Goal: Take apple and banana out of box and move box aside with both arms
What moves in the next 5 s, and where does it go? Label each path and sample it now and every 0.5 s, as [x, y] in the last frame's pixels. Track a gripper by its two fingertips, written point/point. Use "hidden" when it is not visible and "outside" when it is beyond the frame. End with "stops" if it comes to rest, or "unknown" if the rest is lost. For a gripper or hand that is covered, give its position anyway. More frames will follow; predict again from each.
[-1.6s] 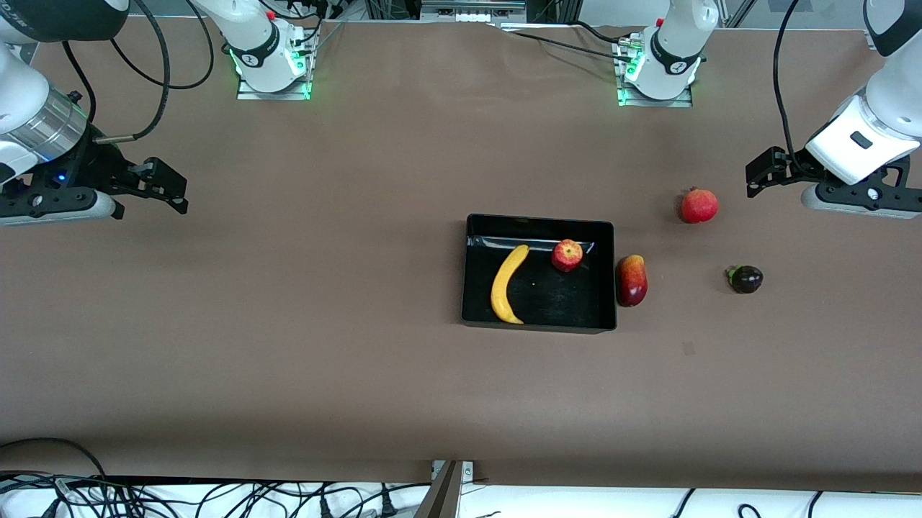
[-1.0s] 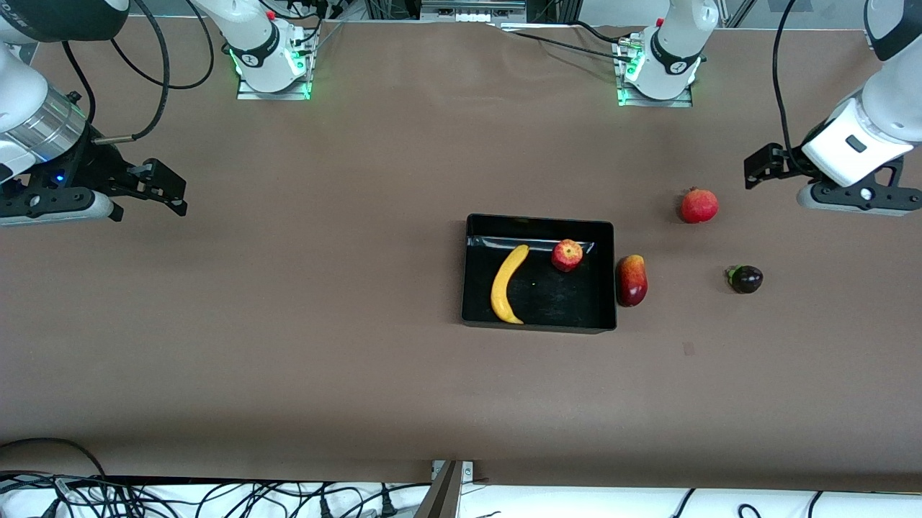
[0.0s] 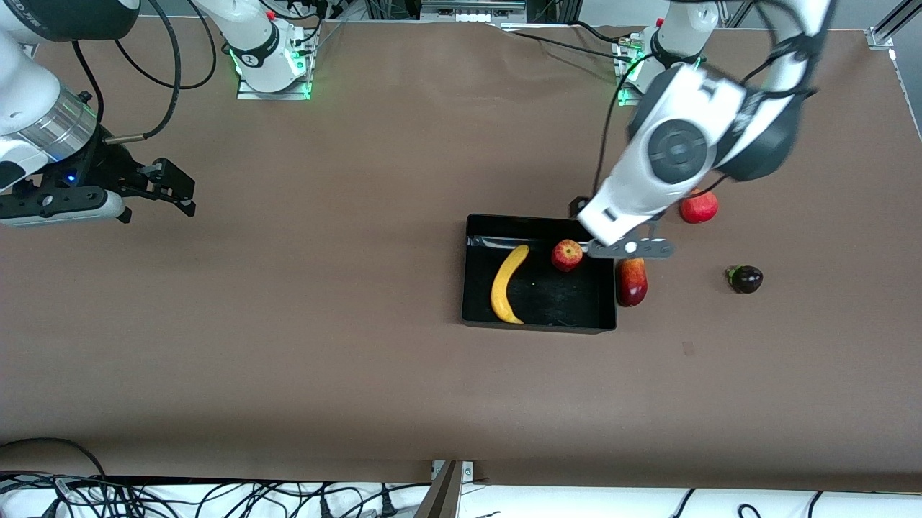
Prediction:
small red-yellow apple: [568, 255] [568, 255] [569, 255] [571, 256] hidden hidden hidden [646, 222] stops
robot's left gripper: [585, 218]/[632, 219] [556, 258]/[598, 255] [549, 257]/[587, 254] [558, 259]/[588, 256] [627, 237]/[662, 237] [640, 231]/[671, 237] [636, 222]/[668, 228] [634, 230]/[674, 237] [554, 227]/[599, 236] [507, 258]/[546, 259] [491, 259]/[527, 259]

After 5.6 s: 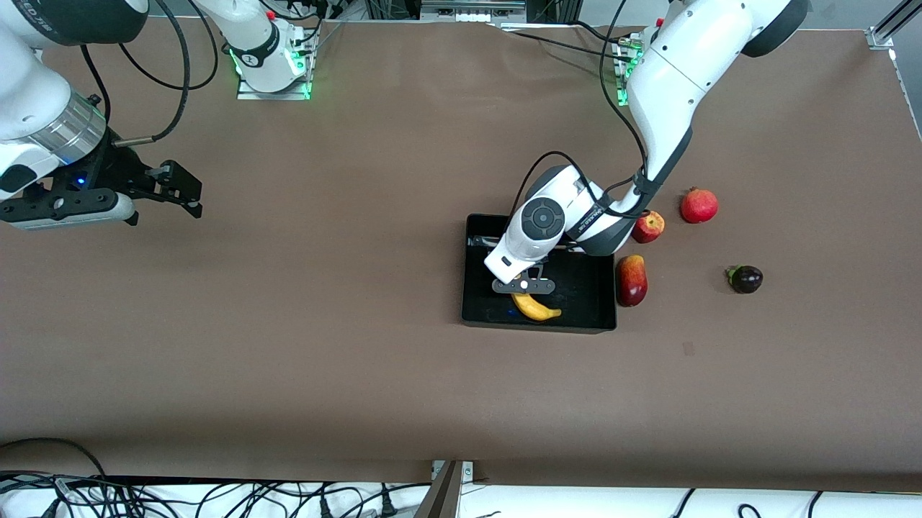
yellow banana: [529, 289] [582, 298] [649, 303] [691, 296] [686, 293] stops
robot's left gripper: [504, 263]/[519, 264] [523, 268]/[539, 268] [624, 268]/[641, 270] [700, 259]/[714, 265] [678, 262]/[698, 272] [709, 250]/[751, 270] [741, 226]/[795, 241] [791, 202]/[854, 201] [789, 193]/[850, 191] [790, 193]/[850, 191] [784, 179]/[844, 177]
robot's right gripper: [138, 220]/[196, 213] [139, 219]/[196, 213] [140, 219]/[197, 212] [141, 219]/[198, 212] [140, 219]/[197, 212] [139, 219]/[196, 212] [139, 217]/[196, 211] [138, 217]/[195, 211] [138, 217]/[195, 211] [138, 218]/[195, 212] [202, 243]/[253, 234]

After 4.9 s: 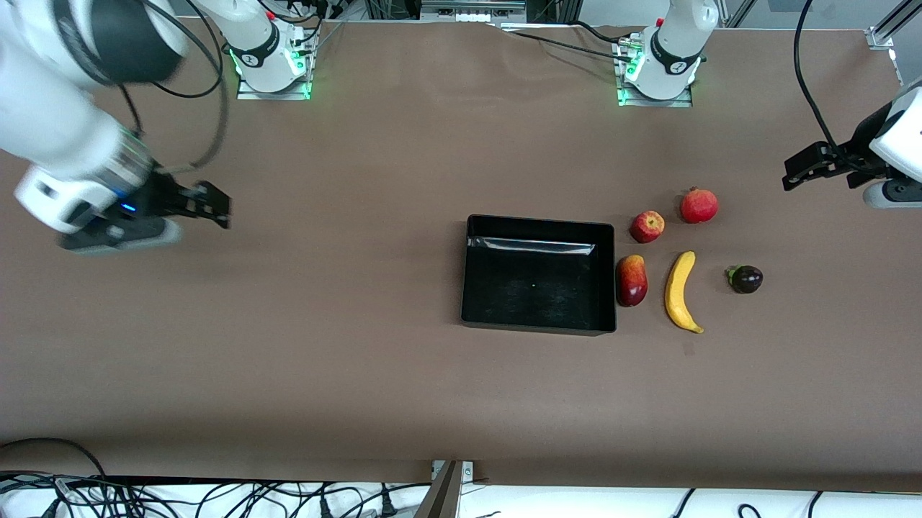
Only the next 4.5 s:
black rectangular box: [539, 273] [539, 273] [539, 273] [531, 279] [508, 294] [484, 309] [372, 312] [299, 290] [287, 276] [290, 275]
robot's left gripper: [786, 185]/[846, 184] [789, 180]/[848, 177] [797, 192]/[854, 187] [804, 194]/[860, 188] [798, 199]/[853, 193] [783, 210]/[838, 205] [780, 214]/[834, 210] [768, 219]/[822, 217] [760, 223]/[814, 222] [756, 228]/[810, 227]
robot's right gripper: [171, 232]/[225, 224] [272, 259]/[316, 251] [411, 251]/[451, 252] [441, 255]/[474, 259] [458, 260]/[463, 260] [407, 285]/[408, 285] [277, 299]/[279, 298] [223, 270]/[225, 270] [226, 257]/[230, 257] [188, 256]/[223, 255]

